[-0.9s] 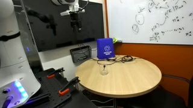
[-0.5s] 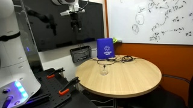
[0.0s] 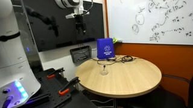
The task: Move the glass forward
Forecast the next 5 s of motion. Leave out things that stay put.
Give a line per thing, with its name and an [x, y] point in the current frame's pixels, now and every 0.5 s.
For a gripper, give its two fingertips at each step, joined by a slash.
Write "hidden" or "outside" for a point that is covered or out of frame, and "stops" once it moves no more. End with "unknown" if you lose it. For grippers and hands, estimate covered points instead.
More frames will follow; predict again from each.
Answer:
clear glass cup: [104, 69] [104, 69] [104, 69] [104, 69] [104, 69] [104, 69] [103, 69] [99, 69] [96, 70] [93, 71] [93, 71]
marker with black cap: [104, 69] [104, 69] [104, 69] [104, 69] [104, 69] [104, 69] [103, 69] [99, 69] [96, 70] [93, 71] [93, 71]
gripper: [85, 35]/[80, 34] [97, 50]/[93, 49] [101, 60]/[98, 58] [101, 64]/[99, 61] [102, 65]/[101, 63] [103, 65]/[103, 65] [102, 64]/[102, 64] [98, 64]/[98, 64] [95, 65]/[95, 65] [92, 66]/[92, 66] [92, 64]/[92, 62]

